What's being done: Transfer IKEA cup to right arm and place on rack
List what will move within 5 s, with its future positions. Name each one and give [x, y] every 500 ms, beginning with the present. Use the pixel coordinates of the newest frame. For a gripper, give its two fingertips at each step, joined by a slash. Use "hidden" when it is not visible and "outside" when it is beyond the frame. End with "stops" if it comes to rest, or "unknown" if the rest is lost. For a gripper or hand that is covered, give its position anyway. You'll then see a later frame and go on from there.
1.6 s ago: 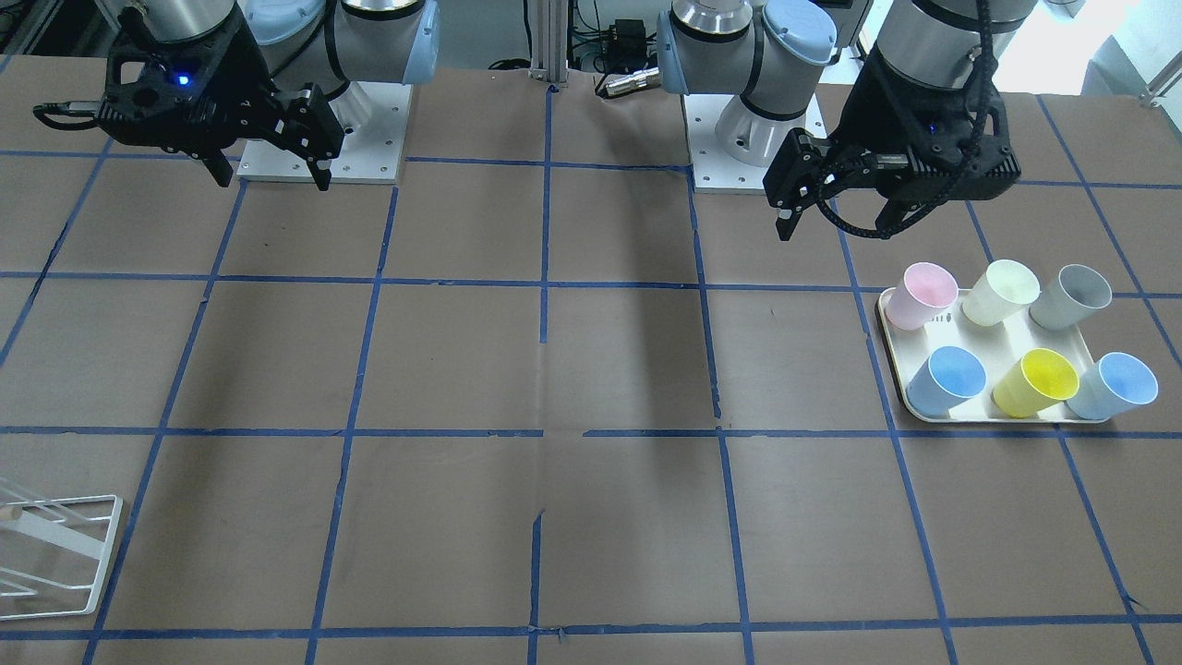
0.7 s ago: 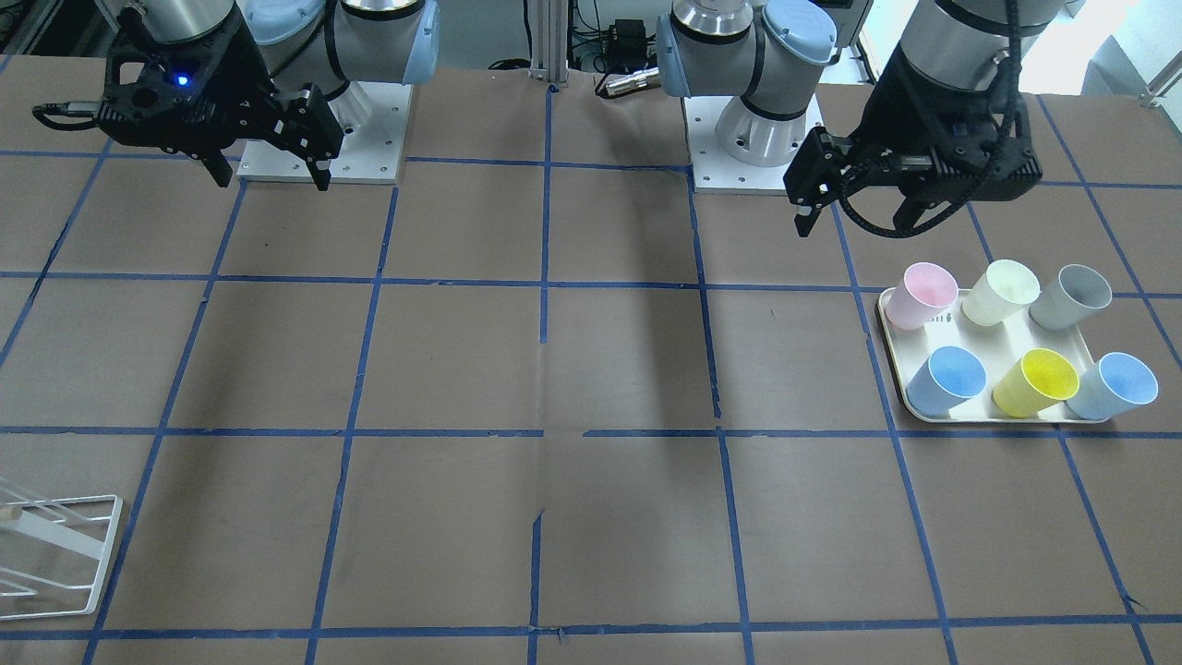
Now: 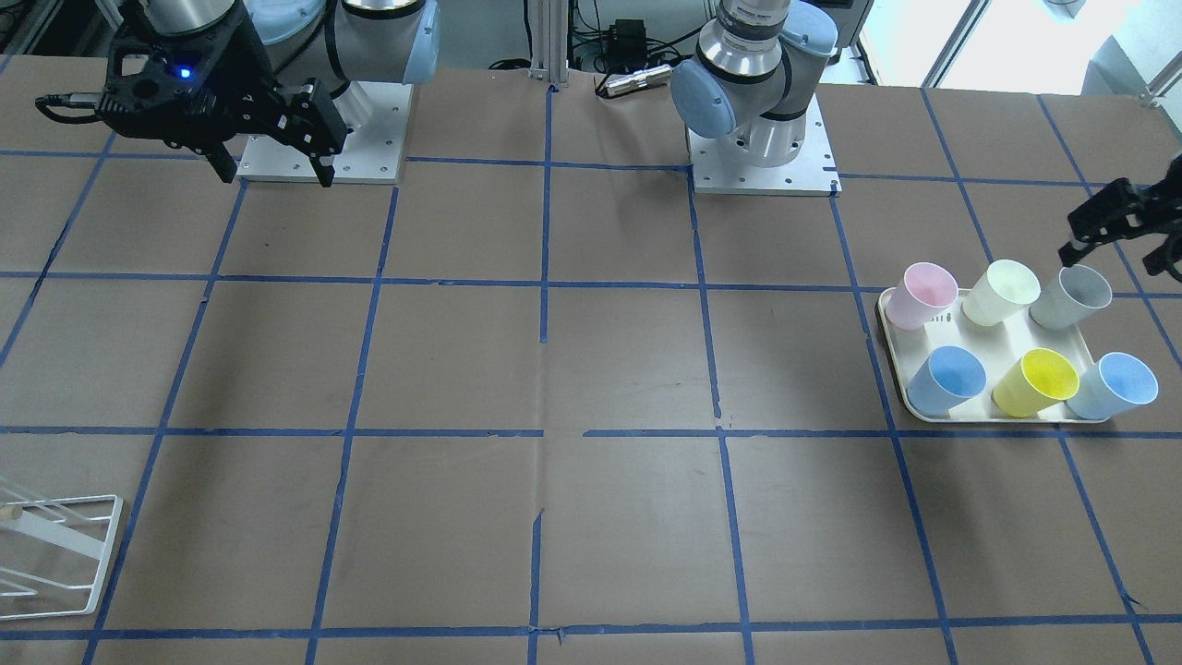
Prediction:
light blue cup: [1114, 386] [1114, 386] [1114, 386] [1114, 386] [1114, 386] [1116, 383] [1130, 370] [1144, 357] [1150, 341] [1094, 301] [1025, 261]
robot's left gripper: [1135, 265]/[1057, 258] outside/[1152, 310] outside/[1150, 367] outside/[1135, 374] [1179, 389]/[1127, 377] [1159, 388]/[1126, 380] [1141, 383]/[1137, 382] [1143, 380]/[1142, 379] outside outside [1051, 292]/[1050, 290]
robot's right gripper: [328, 184]/[240, 181] [344, 183]/[259, 183] [424, 163]/[351, 184] [485, 97]/[435, 150] [463, 70]/[451, 141] [454, 57]/[470, 133] [457, 53]/[475, 130] [456, 51]/[475, 135] [461, 47]/[482, 131] [471, 51]/[490, 131] [468, 58]/[488, 135]

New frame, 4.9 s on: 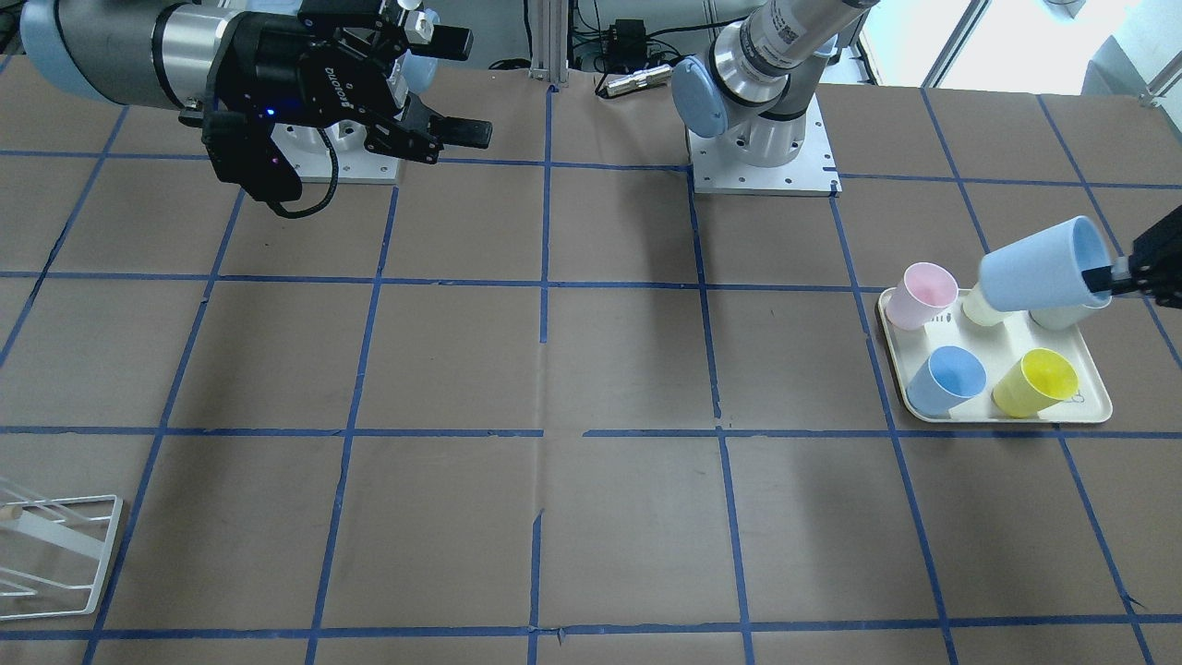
light blue cup: [1045, 266] [886, 223] [727, 180] [612, 146] [548, 122] [532, 110] [530, 103] [527, 95] [527, 93] [528, 94] [487, 113]
robot's left gripper: [1080, 284]/[1079, 283] [863, 284]/[863, 282] [717, 217]/[716, 215] [622, 178]/[622, 176] [571, 160]/[571, 157] [560, 153]/[560, 150] [558, 139]/[557, 136] [557, 137]/[557, 134] [557, 140]/[557, 137] [556, 142]/[556, 138] [558, 156]/[555, 124]
robot's right gripper: [468, 57]/[488, 135] [469, 65]/[489, 137] [465, 110]/[486, 172] [463, 123]/[485, 184] [464, 129]/[487, 183] [471, 115]/[493, 165] [474, 107]/[495, 155] [474, 84]/[496, 133] [487, 95]/[502, 130] stops

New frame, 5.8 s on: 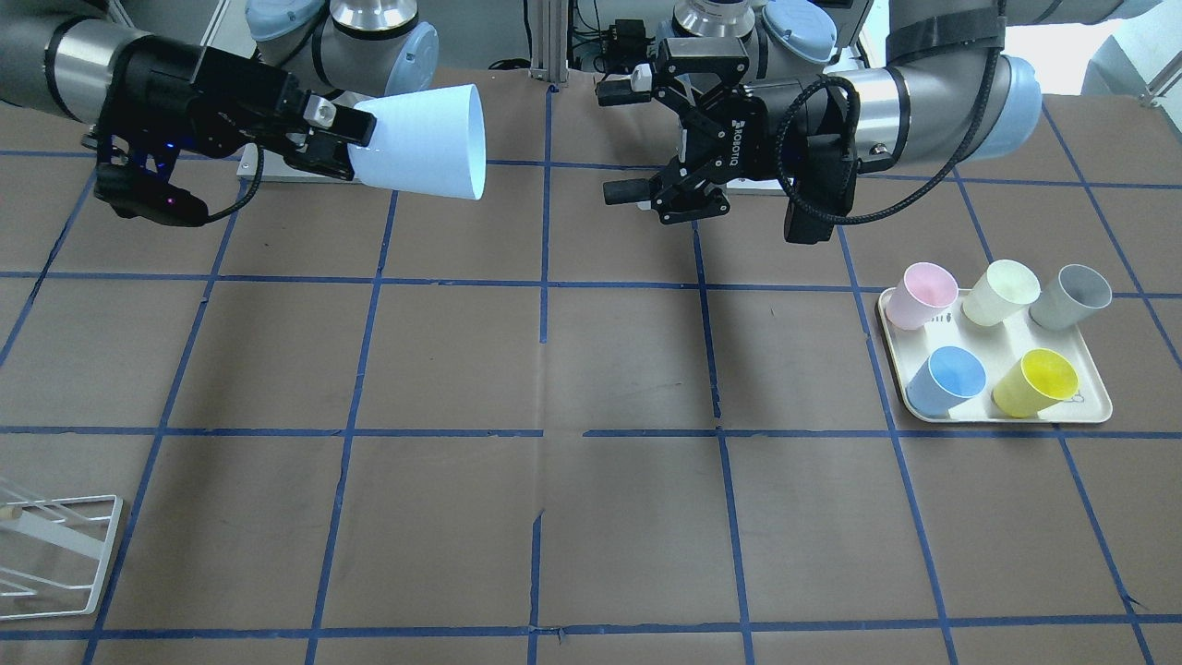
light blue cup: [421, 142] [362, 149] [275, 170] [183, 194] [89, 258] [34, 322] [19, 358] [5, 394] [0, 419] [0, 439] [2, 455]
robot's left gripper: [599, 189]/[593, 102] [630, 247]/[605, 187] [704, 311]/[641, 288] [830, 311]/[745, 307] [844, 266]/[751, 261] [851, 226]/[761, 224] [873, 239]/[784, 237] stops
robot's right gripper: [380, 137]/[406, 167] [339, 141]/[334, 166] [270, 160]/[232, 175] [203, 171]/[146, 189] [110, 228]/[44, 245] [26, 320]/outside outside outside outside outside [1, 439]/outside

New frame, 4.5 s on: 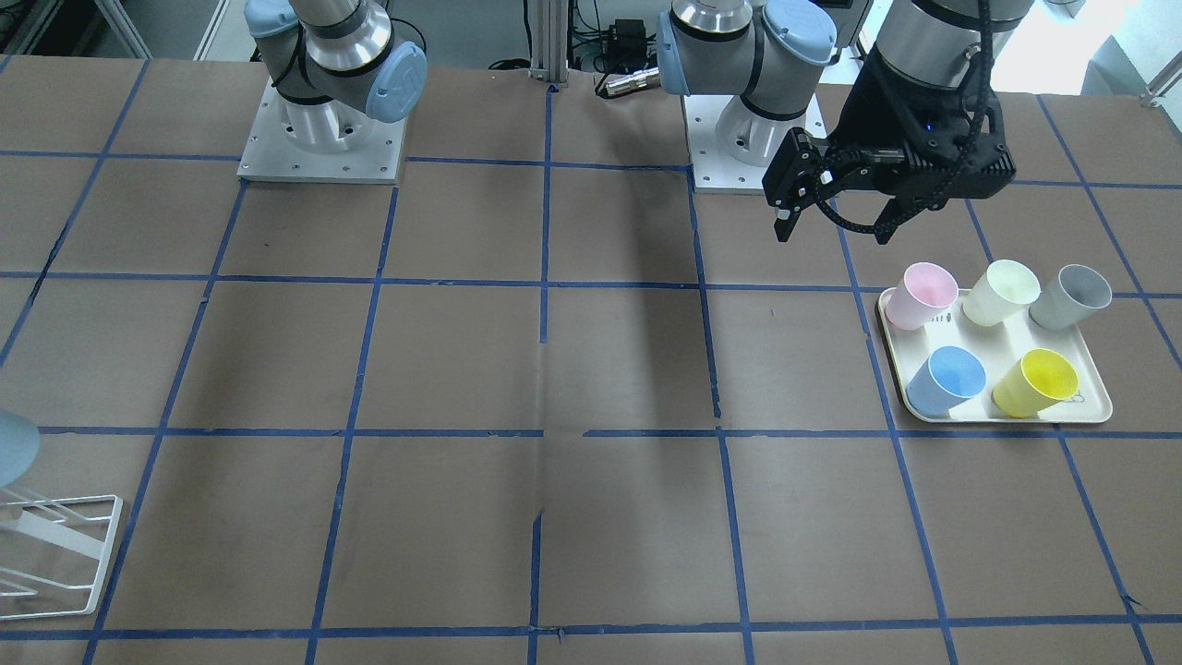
light blue cup: [0, 440] [2, 455] [7, 468] [15, 473] [19, 474] stops
robot's right gripper: outside [1, 439]/outside [16, 451]/outside [27, 458]/outside [33, 461]/outside [37, 452]/outside [31, 385]/outside [97, 275]/[6, 276] [262, 248]/[172, 244] [342, 220]/[257, 216] [346, 170]/[263, 165]

